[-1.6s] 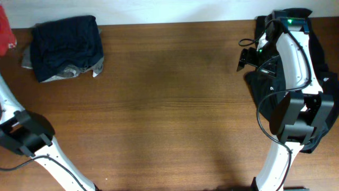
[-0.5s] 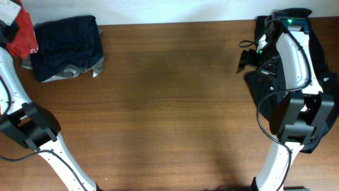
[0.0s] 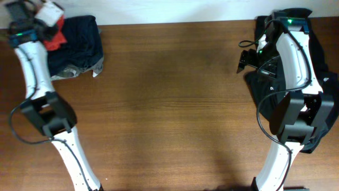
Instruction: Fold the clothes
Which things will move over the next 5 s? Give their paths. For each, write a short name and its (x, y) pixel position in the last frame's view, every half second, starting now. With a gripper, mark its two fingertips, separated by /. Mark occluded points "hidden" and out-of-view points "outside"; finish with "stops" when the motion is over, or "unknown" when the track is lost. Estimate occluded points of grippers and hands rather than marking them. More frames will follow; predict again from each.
red shirt with white lettering: (49, 33) (46, 33) (49, 33) (54, 33) (55, 33) (57, 33) (56, 33) (56, 34) stops
robot's left gripper: (53, 19)/(57, 22) (95, 9)/(116, 21) (64, 10)/(89, 10) (24, 25)/(40, 19) (36, 32)/(51, 27) (47, 28)/(51, 27) (62, 28)/(80, 24) (53, 31)/(74, 28) (18, 8)/(41, 4) (43, 40)/(65, 35) (44, 41)/(66, 37)

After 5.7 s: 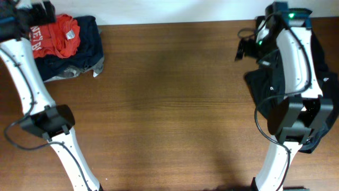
robot's left gripper: (25, 9)/(52, 6) (42, 16)/(69, 12) (44, 21)/(71, 17) (44, 21)/(71, 17) (44, 21)/(71, 17) (45, 21)/(71, 17) (45, 21)/(71, 17) (45, 21)/(71, 17) (45, 21)/(71, 17) (45, 21)/(71, 17) (47, 25)/(73, 20)
robot's right gripper: (235, 58)/(258, 65) (265, 11)/(298, 16) (313, 39)/outside (315, 43)/outside outside (265, 49)/(300, 48) (245, 103)/(274, 102) (240, 114)/(267, 113) stops

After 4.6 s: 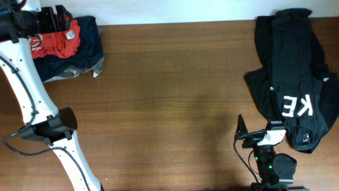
robot's left gripper: (45, 21)/(71, 17) (46, 23)/(73, 19) outside (89, 60)/(117, 65) (95, 103)/(122, 108) (95, 119)/(122, 123) (92, 122)/(120, 124) (89, 120)/(118, 122) stops

